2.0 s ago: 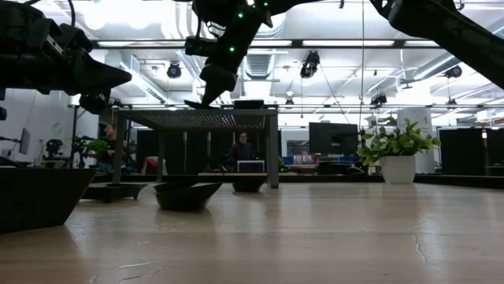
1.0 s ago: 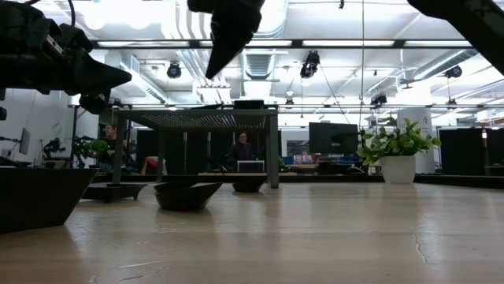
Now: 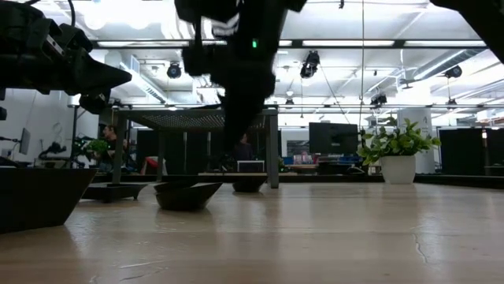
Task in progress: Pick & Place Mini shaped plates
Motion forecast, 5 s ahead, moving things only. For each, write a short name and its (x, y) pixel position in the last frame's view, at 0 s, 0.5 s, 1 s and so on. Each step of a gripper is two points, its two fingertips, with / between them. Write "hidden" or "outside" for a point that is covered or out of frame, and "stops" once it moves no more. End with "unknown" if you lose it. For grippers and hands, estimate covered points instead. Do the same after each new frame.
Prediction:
black leaf-shaped mini plate: (249, 185) (249, 185) (249, 185) (249, 185) (237, 174) (225, 163) (199, 101) (198, 69) (200, 82) (202, 94) (202, 100)
robot's right gripper: (228, 151)/(229, 150) (238, 176)/(241, 172) (241, 183)/(245, 178) (245, 187)/(248, 182) (248, 187)/(248, 187) (231, 164)/(231, 164) (205, 102)/(205, 102) (198, 72)/(198, 72) (205, 91)/(205, 91) (202, 95)/(202, 95) (202, 99)/(202, 99)

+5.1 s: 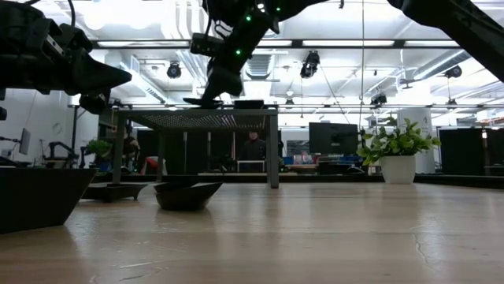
black leaf-shaped mini plate: (187, 196) (187, 196) (187, 196) (187, 196) (187, 196) (187, 196) (187, 196) (187, 196) (191, 196) (195, 196) (195, 148)
robot's right gripper: (202, 102)/(202, 102) (202, 103)/(203, 101) (190, 86)/(191, 84) (180, 83)/(181, 83) (149, 82)/(152, 85) (152, 114)/(161, 115) (169, 156)/(177, 156) (181, 174)/(186, 171) (202, 204)/(205, 199) (205, 199)/(205, 197) (206, 146)/(206, 146)

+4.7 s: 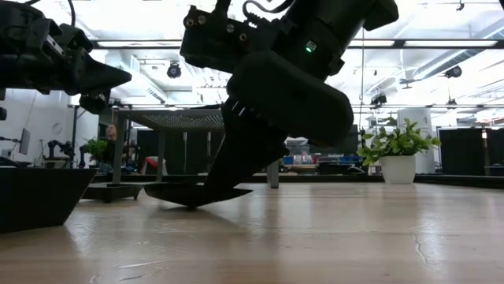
black leaf-shaped mini plate: (197, 195) (194, 124) (197, 80) (203, 81) (204, 90) (203, 92) (203, 98) (207, 106) hidden hidden hidden
robot's right gripper: (207, 198)/(207, 197) (201, 115)/(201, 115) (201, 75)/(201, 75) (210, 87)/(210, 87) (208, 93)/(208, 93) (208, 99)/(208, 99) (206, 96)/(206, 96) (207, 98)/(207, 96) (186, 84)/(187, 82) (175, 103)/(178, 102) (176, 139)/(179, 137)

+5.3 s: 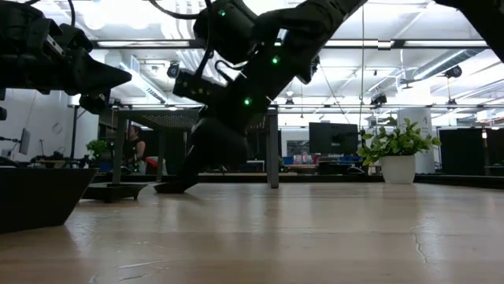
black leaf-shaped mini plate: (176, 187) (176, 184) (174, 187) (175, 187) (178, 187) (178, 185) (170, 115) (194, 77) (204, 98) (202, 104) (202, 106)
robot's right gripper: (178, 173)/(180, 167) (181, 188)/(183, 182) (174, 185)/(175, 181) (173, 178)/(173, 173) (177, 189)/(178, 183) (180, 190)/(180, 189) (170, 118)/(170, 118) (190, 78)/(190, 78) (201, 101)/(201, 101) (197, 103)/(197, 103) (186, 92)/(187, 89)

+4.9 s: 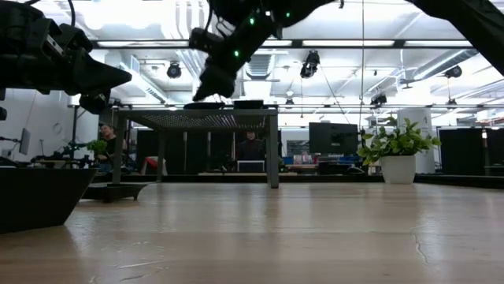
black square footed dish: (111, 192) (111, 192) (111, 192) (111, 192) (111, 192) (109, 191) (104, 192) (108, 191) (123, 186) stops
robot's right gripper: (192, 99)/(193, 97) (177, 86)/(178, 84) (171, 82)/(171, 81) (156, 114)/(153, 113) (121, 154)/(116, 145) (123, 184)/(119, 175) (129, 188)/(126, 182) (124, 188)/(123, 185) (132, 183)/(132, 183) (129, 176)/(129, 176) (127, 190)/(124, 177)

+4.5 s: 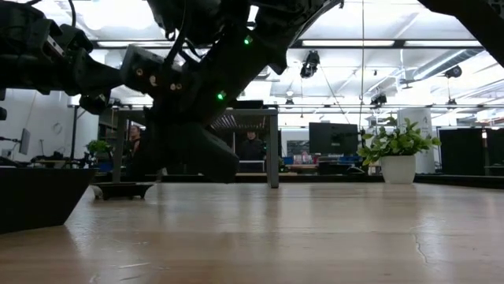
black square footed dish: (122, 190) (123, 190) (124, 189) (122, 181) (160, 104) (190, 79) (215, 88) (240, 98) (247, 103) stops
robot's right gripper: (129, 176)/(129, 176) (127, 190)/(124, 177) (132, 191)/(130, 184) (133, 174)/(133, 174) (155, 100)/(155, 100) (226, 55)/(226, 55) (250, 88)/(250, 88) (247, 95)/(247, 95) (252, 94)/(252, 89) (252, 93)/(252, 91) (264, 50)/(264, 50)

